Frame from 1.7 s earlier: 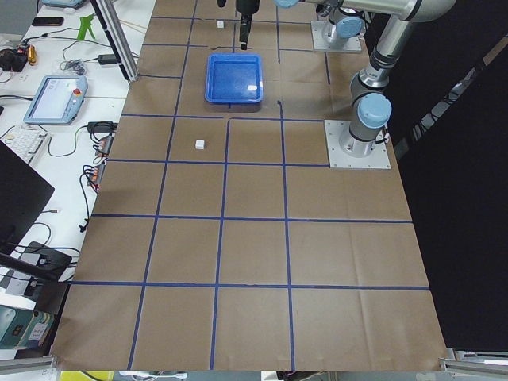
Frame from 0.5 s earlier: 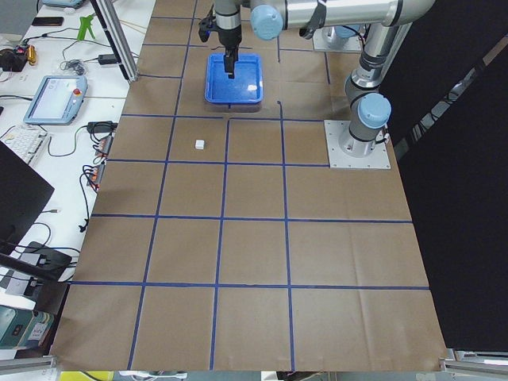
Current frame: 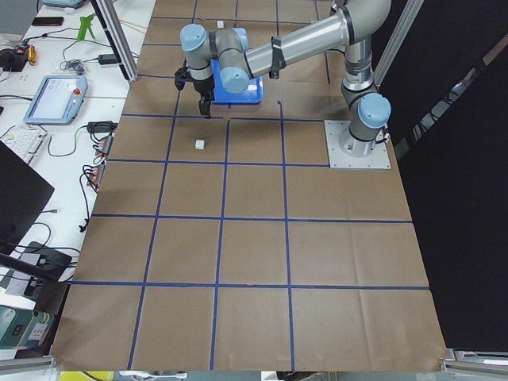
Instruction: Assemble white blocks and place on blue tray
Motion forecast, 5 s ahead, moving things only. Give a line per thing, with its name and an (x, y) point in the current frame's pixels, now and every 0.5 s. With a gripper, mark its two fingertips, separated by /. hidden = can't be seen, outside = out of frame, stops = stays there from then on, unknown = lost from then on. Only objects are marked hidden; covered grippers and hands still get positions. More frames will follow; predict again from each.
white block: (200, 144) (200, 144) (200, 143) (200, 142) (202, 115) (213, 95) (231, 79) (234, 80) stops
white block: (220, 25) (220, 25) (220, 25) (220, 25) (220, 25) hidden hidden hidden (220, 12) hidden hidden
robot's left gripper: (209, 117)/(213, 101) (196, 141)/(201, 126) (199, 150)/(204, 134) (199, 146)/(201, 140) (197, 123)/(201, 118) (213, 86)/(220, 84) (229, 81)/(236, 81) (233, 81)/(240, 81) (231, 80)/(243, 79) (229, 65)/(247, 63) (237, 52)/(255, 46)
robot's right gripper: outside outside outside (225, 3)/(209, 2) (226, 19)/(211, 19) (229, 24)/(214, 25) (227, 27)/(218, 27) (225, 25)/(219, 25) (224, 15)/(218, 16) (232, 19)/(225, 20) (235, 32)/(229, 33)

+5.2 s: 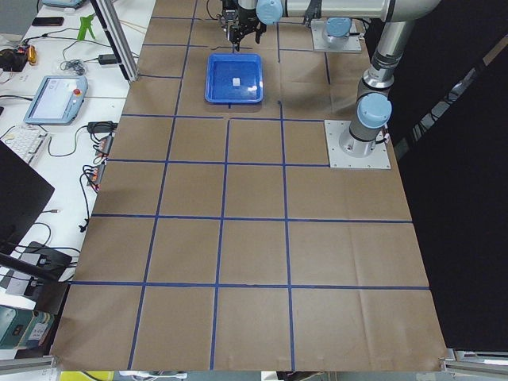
white block: hidden (229, 54) (231, 64) (233, 71) (235, 74) stops
robot's left gripper: (238, 51)/(256, 44) (240, 51)/(252, 39) (240, 50)/(249, 37) (240, 48)/(247, 34) stops
robot's right gripper: (235, 39)/(229, 39) (233, 57)/(227, 56) (236, 70)/(229, 69) (237, 74)/(230, 74) (240, 79)/(233, 78) stops

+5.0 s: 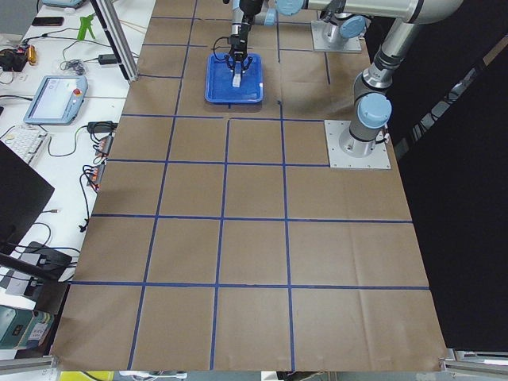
robot's right gripper: (241, 80)/(235, 79) (242, 80)/(235, 80) (242, 80)/(235, 80) (242, 80)/(235, 80) (242, 80)/(235, 80) (242, 80)/(235, 80) (243, 80)/(234, 80) (243, 80)/(233, 79) (241, 71)/(224, 68) (235, 43)/(219, 40) (233, 19)/(224, 12)

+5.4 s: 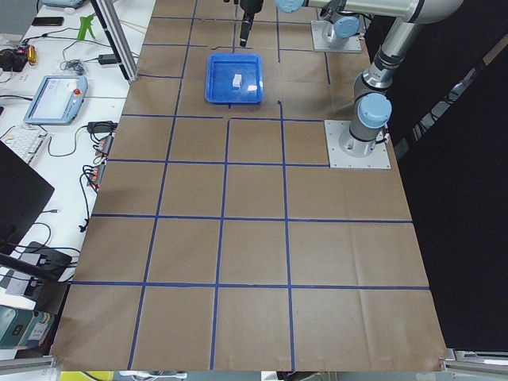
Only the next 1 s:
robot's right gripper: (237, 7)/outside outside outside

